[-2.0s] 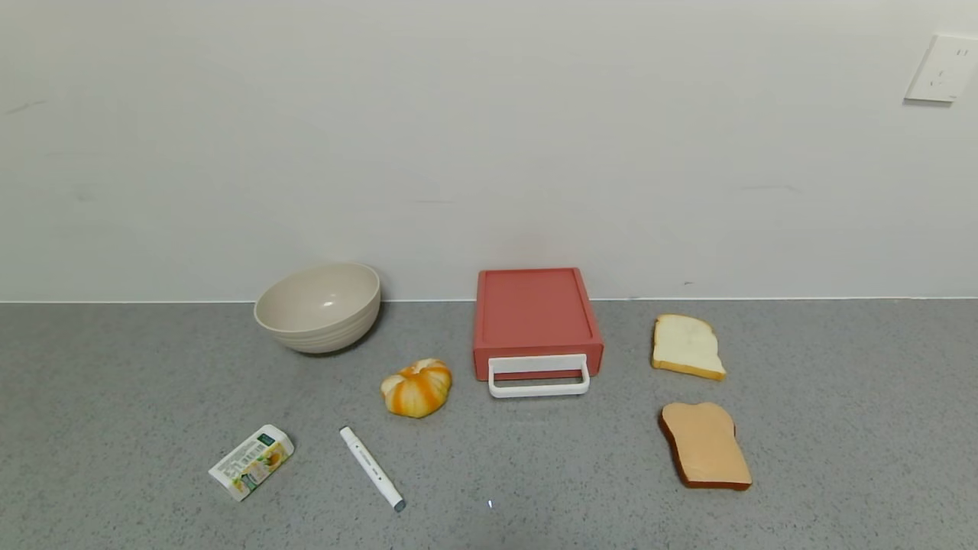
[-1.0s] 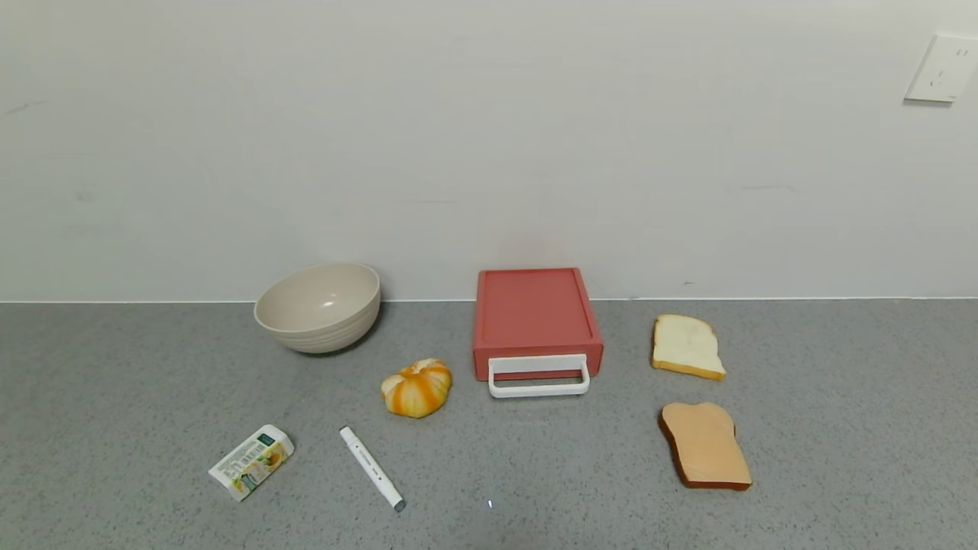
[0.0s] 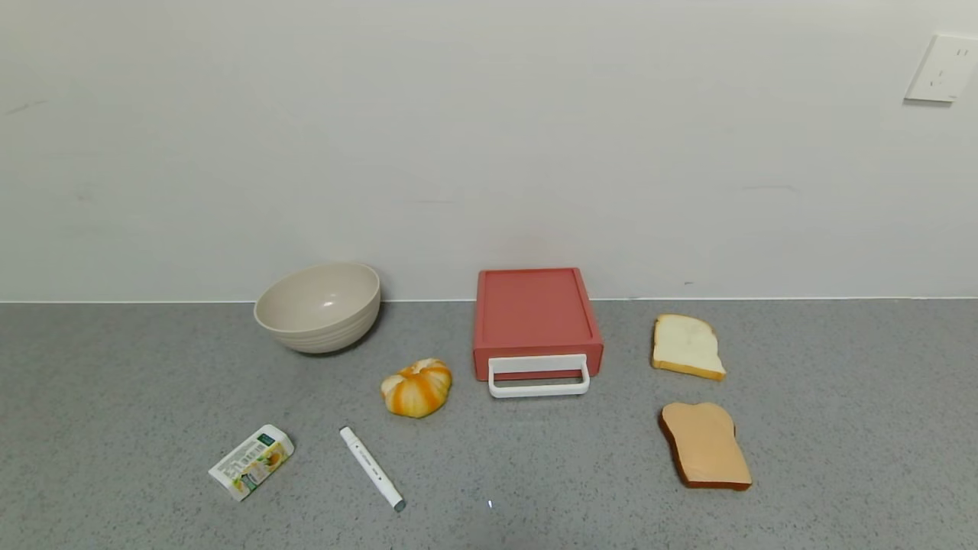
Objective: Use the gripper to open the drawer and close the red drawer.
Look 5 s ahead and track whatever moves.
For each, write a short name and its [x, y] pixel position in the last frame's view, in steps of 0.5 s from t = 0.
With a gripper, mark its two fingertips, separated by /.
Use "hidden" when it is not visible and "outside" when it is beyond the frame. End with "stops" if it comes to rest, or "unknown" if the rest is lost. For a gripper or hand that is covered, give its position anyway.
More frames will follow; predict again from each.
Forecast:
robot's right gripper: outside outside outside outside outside [814, 338]/[883, 316] [675, 337]/[734, 315] [630, 349]/[652, 340] [579, 354]/[583, 353] [524, 362]/[527, 360] [510, 377]/[513, 376]

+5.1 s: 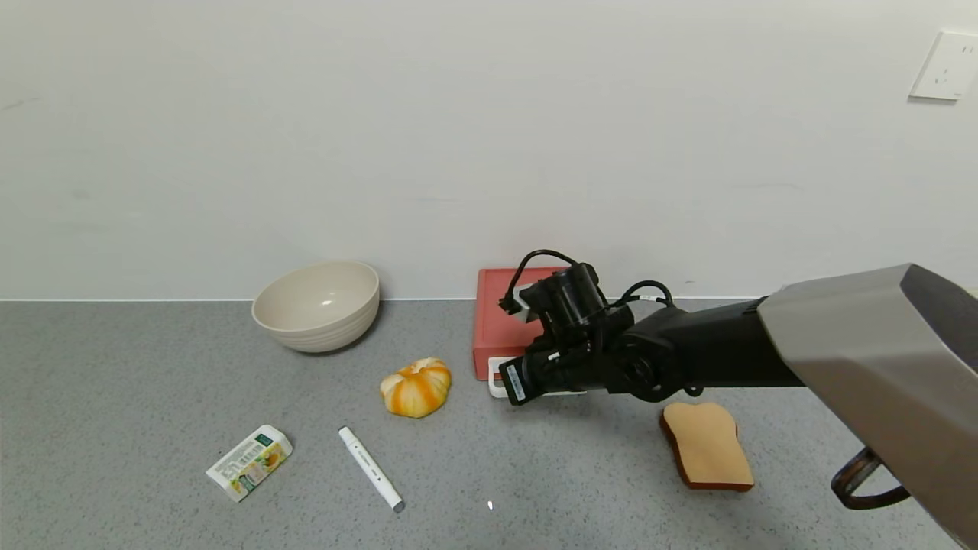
red drawer with white handle: [536, 332] [536, 333] [536, 334] [538, 343] [540, 359] [543, 380] [545, 400] [548, 421] stops
robot's right gripper: [508, 376]/[511, 375] [508, 377]/[511, 376] [511, 383]/[514, 382] [511, 403]/[515, 402] [516, 423]/[520, 422] [518, 461]/[522, 459] [513, 490]/[517, 489] [515, 508]/[520, 507] [510, 506]/[514, 505] [544, 506]/[548, 504] [574, 507]/[578, 503]

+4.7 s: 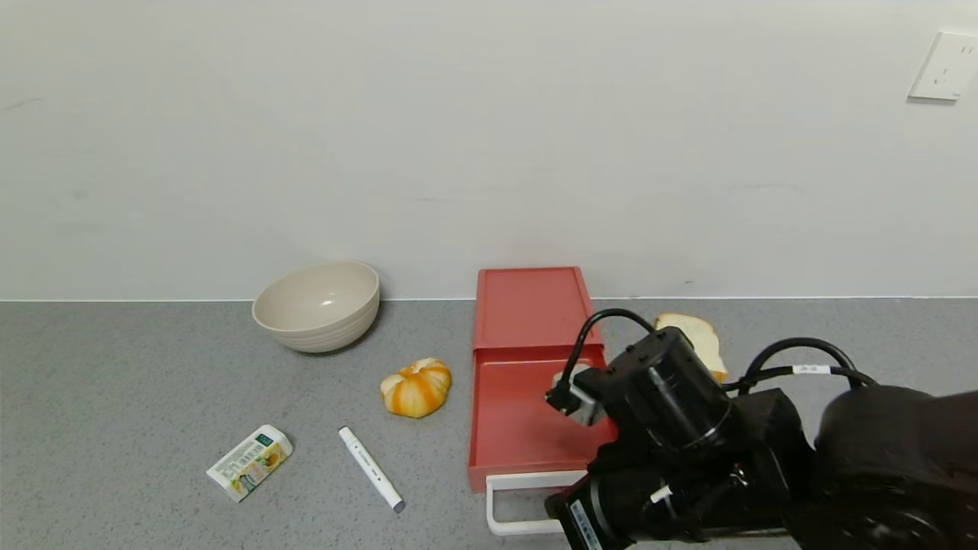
robot's right gripper: [552, 508]/[556, 505] [596, 496]/[600, 492] [660, 439]/[663, 436] [683, 409]/[686, 407] [680, 413]/[683, 411] [625, 484]/[628, 481] [577, 533]/[581, 530] [568, 517]/[572, 515] [554, 494]/[558, 493] [549, 493]/[554, 492] [546, 493]/[550, 491]

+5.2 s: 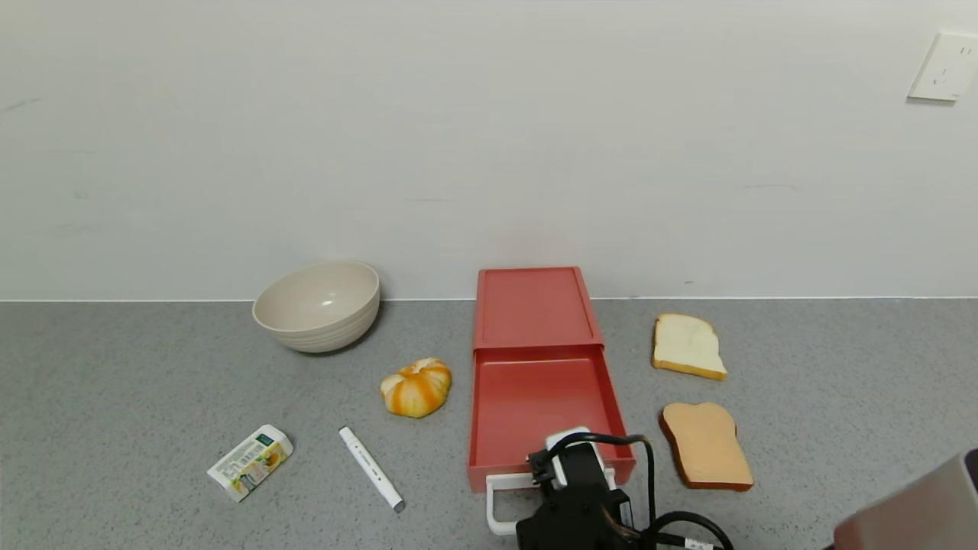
red drawer with white handle: [549, 428] [547, 417] [545, 397] [542, 379] [541, 363] [539, 348] [538, 336] stops
robot's right gripper: [546, 485]/[551, 483] [548, 468]/[552, 467] [545, 441]/[549, 439] [546, 420]/[550, 419] [538, 400]/[542, 399] [538, 383]/[541, 381] [534, 371]/[538, 369] [536, 366]/[539, 365] [535, 364]/[538, 362] [546, 348]/[550, 347] [593, 352]/[597, 350]

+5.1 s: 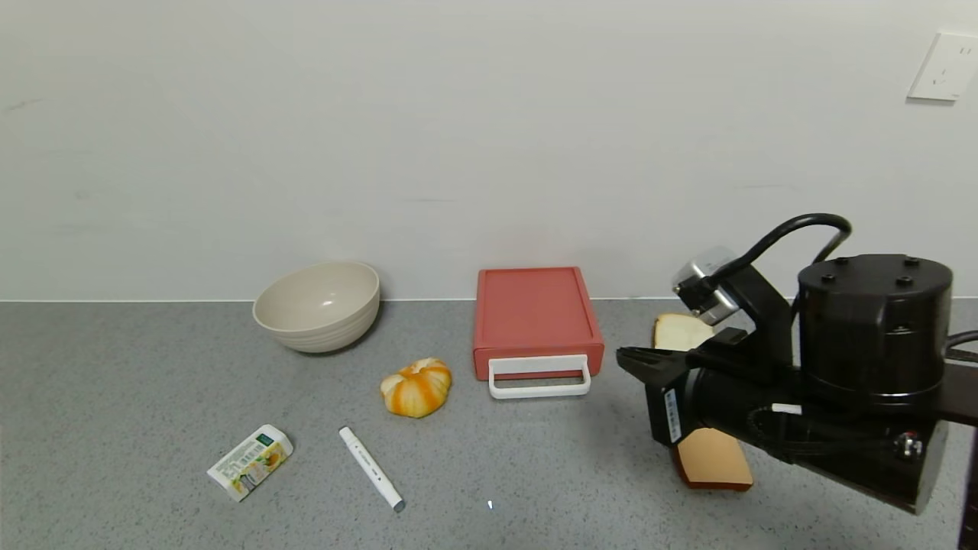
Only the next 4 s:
robot's right gripper: [618, 358]/[622, 355] [688, 366]/[692, 364] [727, 396]/[764, 375] [796, 432]/[854, 398] [949, 472]/outside outside outside outside outside

